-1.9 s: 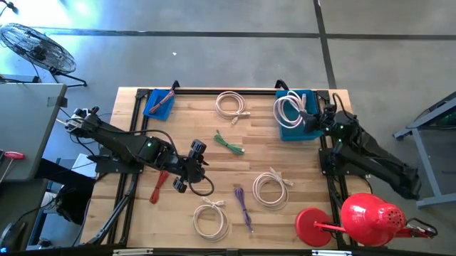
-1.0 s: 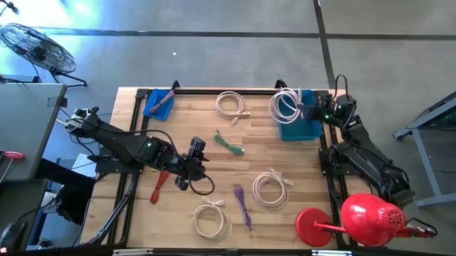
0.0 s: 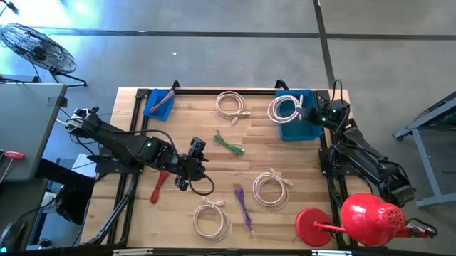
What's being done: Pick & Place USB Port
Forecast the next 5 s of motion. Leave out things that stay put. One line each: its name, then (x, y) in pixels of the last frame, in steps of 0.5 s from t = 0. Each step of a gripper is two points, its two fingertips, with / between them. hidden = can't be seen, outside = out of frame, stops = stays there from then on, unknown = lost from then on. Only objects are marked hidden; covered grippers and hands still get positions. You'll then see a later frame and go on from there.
white coiled cable: (284, 109) (285, 109) (287, 108) (289, 109) (296, 117) stops
robot's right gripper: (296, 108)/(298, 109) (297, 107)/(300, 108) (300, 106)/(302, 107) (302, 106)/(304, 108) (319, 108)/(324, 109) (309, 112)/(313, 111) (301, 134)/(301, 130) (304, 140)/(302, 135) (319, 141)/(315, 134) (305, 154)/(299, 148) (255, 173)/(253, 166)

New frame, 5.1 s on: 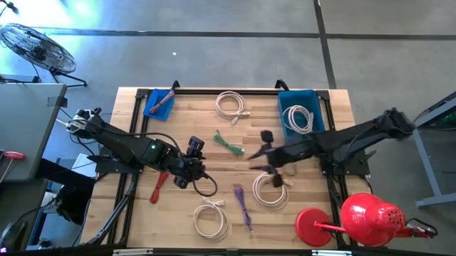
green cable: (229, 144) (229, 144) (229, 144) (229, 144) (229, 144) (229, 144) (229, 144) (229, 144) (229, 144) (227, 142) (214, 159)
robot's left gripper: (206, 159)/(203, 166) (201, 160)/(198, 167) (193, 154)/(191, 161) (192, 152)/(190, 159) (192, 152)/(190, 159) (191, 152)/(189, 160) (191, 152)/(189, 160) (191, 152)/(190, 160) (192, 153)/(190, 160) (193, 151)/(191, 159) (204, 158)/(202, 165)
robot's right gripper: (248, 168)/(246, 161) (240, 158)/(240, 151) (245, 142)/(247, 135) (241, 145)/(241, 139) (238, 142)/(240, 136) (235, 146)/(237, 140) (232, 149)/(235, 140) (235, 154)/(237, 146) (237, 151)/(238, 147) (235, 149)/(236, 147) (221, 162)/(222, 159)

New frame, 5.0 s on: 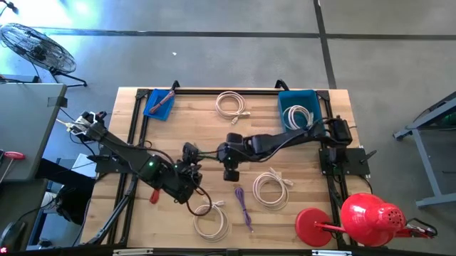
green cable: (214, 159) (215, 162) (215, 165) (214, 165) (208, 161) (202, 157) (199, 154) hidden hidden hidden hidden
robot's left gripper: (204, 158)/(202, 165) (207, 160)/(204, 166) (207, 160)/(204, 167) (207, 161)/(204, 167) (205, 163)/(205, 163) (202, 161)/(202, 162) (184, 142)/(184, 143) (166, 107)/(166, 108) (160, 92)/(160, 92) (163, 98)/(163, 98) (164, 102)/(164, 102)
robot's right gripper: (221, 162)/(222, 159) (220, 165)/(221, 162) (221, 169)/(221, 165) (222, 169)/(222, 166) (222, 169)/(222, 166) (219, 173)/(220, 160) (239, 144)/(245, 133) (251, 142)/(258, 131) (255, 145)/(263, 134) (259, 148)/(265, 138) (258, 150)/(264, 140)

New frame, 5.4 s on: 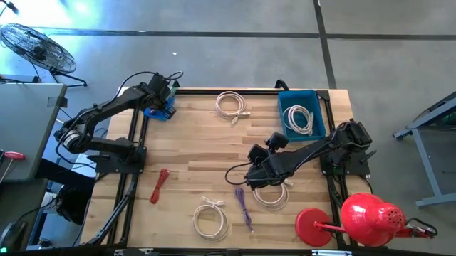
robot's left gripper: (163, 102)/(164, 103) (161, 100)/(165, 104) (169, 102)/(172, 106) (179, 130)/(179, 136) (191, 162)/(189, 168) (199, 174)/(197, 180) (204, 170)/(199, 184) (204, 185)/(200, 199) (207, 186)/(203, 200) (205, 189)/(203, 203) (210, 193)/(208, 207)
robot's right gripper: (258, 151)/(264, 141) (258, 150)/(263, 142) (258, 149)/(263, 141) (258, 150)/(263, 141) (257, 150)/(262, 142) (257, 151)/(263, 142) (257, 151)/(263, 143) (257, 152)/(262, 143) (258, 154)/(263, 146) (262, 165)/(266, 156) (268, 179)/(271, 169)

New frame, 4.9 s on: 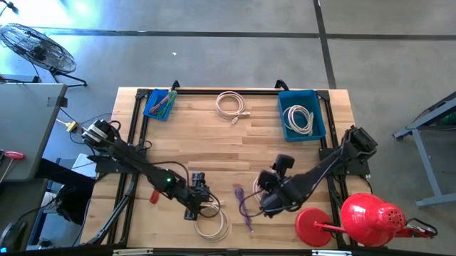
white coiled cable: (211, 220) (211, 220) (211, 220) (212, 213) (220, 209) (224, 201) (230, 195) (234, 193) (236, 192) stops
robot's left gripper: (210, 193)/(208, 207) (212, 201)/(209, 215) (213, 201)/(211, 210) (216, 199)/(216, 201) (223, 190)/(223, 192) (230, 187)/(229, 188) (239, 184)/(238, 185) (245, 184)/(243, 183) (247, 187)/(246, 187) stops
robot's right gripper: (267, 176)/(270, 167) (273, 188)/(276, 178) (275, 190)/(278, 180) (270, 193)/(273, 182) (269, 218)/(270, 205) (264, 222)/(264, 208) (263, 211)/(264, 198) (262, 213)/(264, 200) (252, 202)/(254, 189) (248, 205)/(248, 192) (249, 199)/(249, 197)

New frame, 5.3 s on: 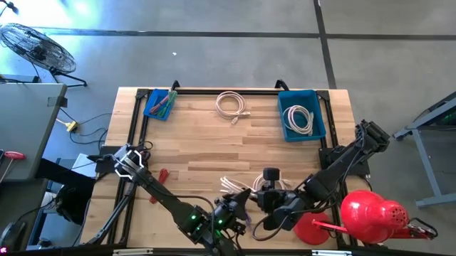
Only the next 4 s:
white coiled cable: (239, 189) (242, 181) (276, 142) (294, 100) (301, 91) (302, 105) (304, 115) stops
robot's left gripper: (250, 188)/(246, 188) (246, 192)/(239, 189) (244, 195)/(238, 192) (244, 194)/(238, 192) (241, 200)/(237, 198) (239, 204)/(236, 202) (239, 204)/(235, 203) (240, 201)/(237, 200) (239, 200)/(235, 199)
robot's right gripper: (250, 198)/(250, 196) (253, 188)/(253, 187) (282, 152)/(283, 151) (300, 112)/(301, 111) (303, 99)/(304, 99) (300, 107)/(301, 107) (304, 119)/(305, 118) (299, 125)/(305, 119) (294, 117)/(303, 109)

